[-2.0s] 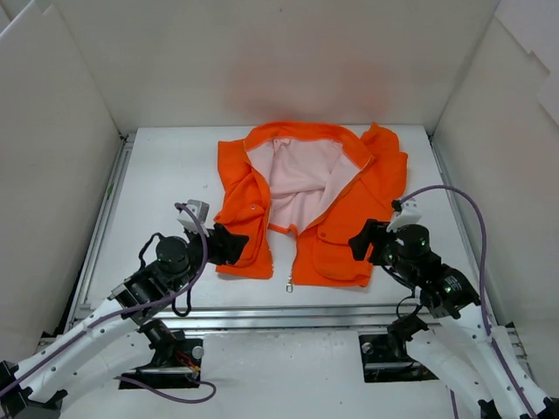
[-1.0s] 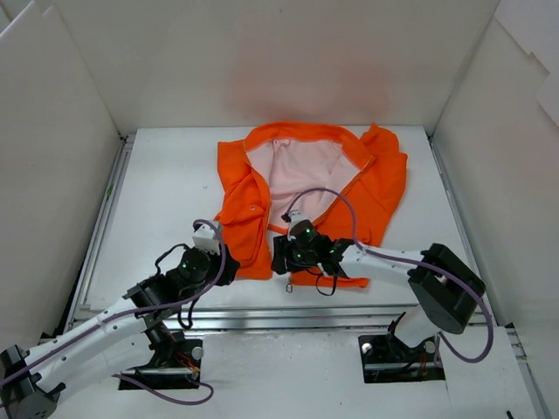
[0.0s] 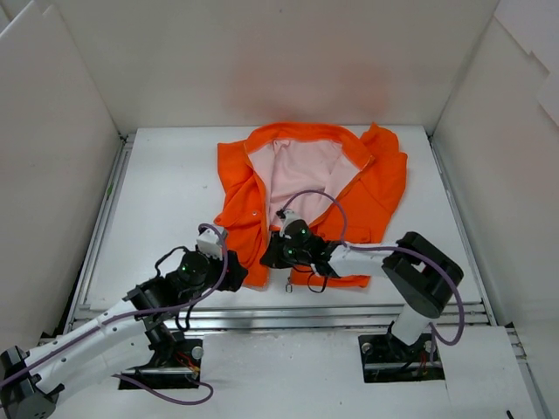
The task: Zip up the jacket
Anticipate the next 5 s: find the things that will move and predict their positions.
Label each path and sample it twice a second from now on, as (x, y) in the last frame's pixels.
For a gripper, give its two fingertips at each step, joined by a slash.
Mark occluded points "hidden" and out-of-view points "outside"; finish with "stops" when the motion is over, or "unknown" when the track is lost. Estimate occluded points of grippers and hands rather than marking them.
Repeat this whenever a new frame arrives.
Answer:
robot's left gripper: (232, 266)/(246, 269) (243, 263)/(257, 269) (251, 263)/(259, 266) (252, 260)/(263, 265) (259, 260)/(259, 260) (254, 255)/(255, 255) (257, 251)/(257, 251) (258, 249)/(258, 249) (250, 249)/(250, 249) (251, 247)/(251, 247) (244, 246)/(244, 246)
robot's right gripper: (260, 261)/(261, 261) (253, 249)/(254, 249) (254, 246)/(254, 246) (253, 245)/(253, 245) (251, 245)/(252, 245) (251, 240)/(262, 241) (265, 245)/(266, 245) (266, 246)/(266, 246) (299, 275)/(299, 275) (295, 273)/(307, 272) (295, 275)/(307, 275)

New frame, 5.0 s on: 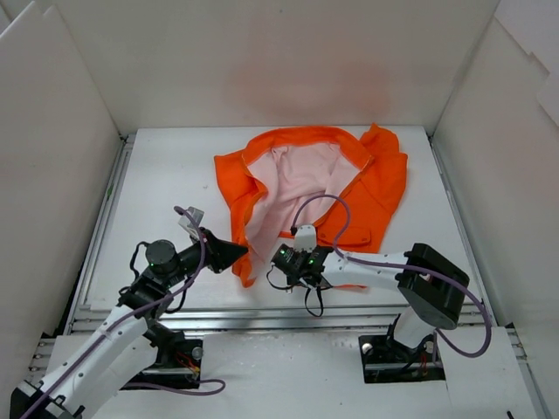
robot's left gripper: (245, 247)/(245, 247) (243, 248)/(243, 248) (245, 248)/(245, 248) (248, 250)/(248, 250) (252, 250)/(252, 250) (259, 236)/(259, 236) (265, 229)/(265, 229) (273, 223)/(273, 223) stops
robot's right gripper: (295, 275)/(307, 274) (292, 276)/(306, 275) (290, 279)/(302, 279) (298, 278)/(299, 278) (303, 264)/(304, 264) (298, 233)/(299, 233) (291, 231)/(292, 231) (289, 233)/(290, 232) (291, 231)/(292, 231) stops

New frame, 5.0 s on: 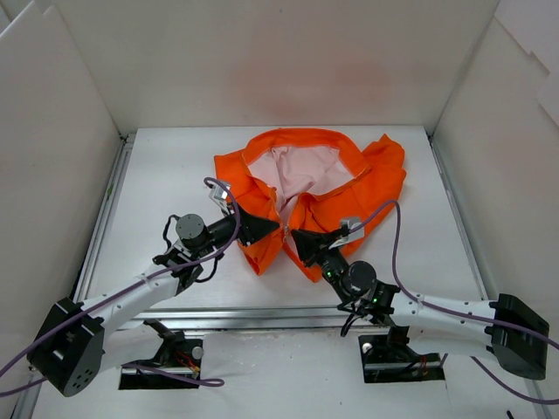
robot's left gripper: (277, 223)/(277, 223) (278, 224)/(278, 224) (279, 225)/(279, 225) (281, 226)/(281, 226) (273, 223)/(273, 223) (275, 225)/(275, 225) (277, 226)/(277, 226) (279, 227)/(280, 227) (278, 228)/(279, 228) (280, 233)/(280, 233) (280, 242)/(280, 242)

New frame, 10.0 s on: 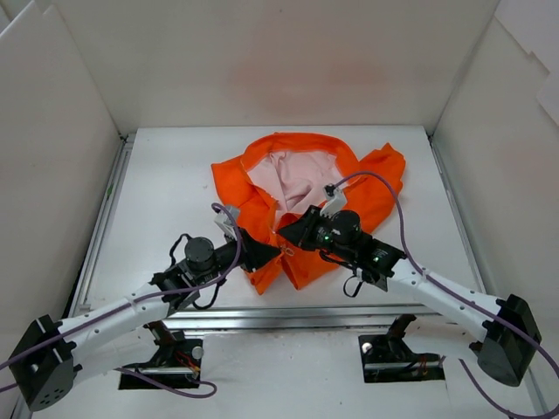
robot's left gripper: (280, 251)/(280, 251) (283, 250)/(283, 250) (284, 263)/(284, 263) (285, 267)/(285, 267) (286, 268)/(286, 268) (286, 267)/(286, 268) (287, 268)/(287, 268) (284, 272)/(284, 272) (279, 262)/(279, 262) (274, 257)/(274, 258) (273, 251)/(273, 251)
robot's right gripper: (279, 230)/(280, 230) (287, 229)/(288, 229) (294, 231)/(311, 235) (295, 274)/(299, 274) (286, 280)/(292, 279) (283, 281)/(287, 280) (290, 277)/(290, 277) (281, 280)/(281, 280) (277, 260)/(277, 260) (275, 252)/(275, 252) (269, 240)/(269, 240)

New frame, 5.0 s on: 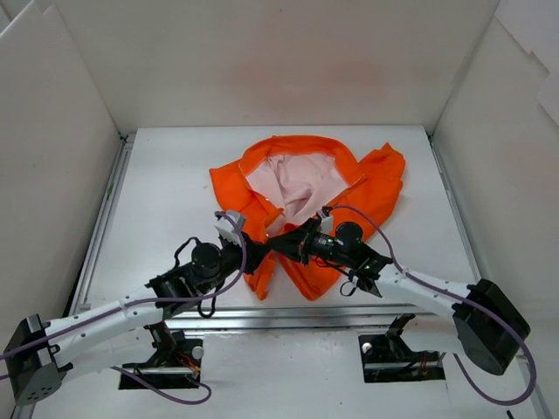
orange jacket with pink lining: (303, 208) (303, 205) (303, 204) (306, 204) (317, 192) (326, 186) stops
robot's left gripper: (272, 250)/(272, 250) (285, 306)/(285, 306) (255, 275)/(257, 275) (233, 236)/(241, 232) (279, 158)/(287, 155) (223, 234)/(233, 230) (251, 252)/(258, 247) (269, 249)/(274, 245) (266, 249)/(269, 247) (263, 246)/(266, 244) (263, 253)/(270, 248)
robot's right gripper: (268, 240)/(268, 240) (289, 163)/(288, 163) (294, 205)/(294, 205) (294, 245)/(294, 245) (265, 249)/(265, 249) (246, 242)/(250, 253) (298, 228)/(298, 228) (303, 257)/(303, 257) (297, 267)/(297, 267) (293, 279)/(293, 279) (292, 277)/(292, 277)

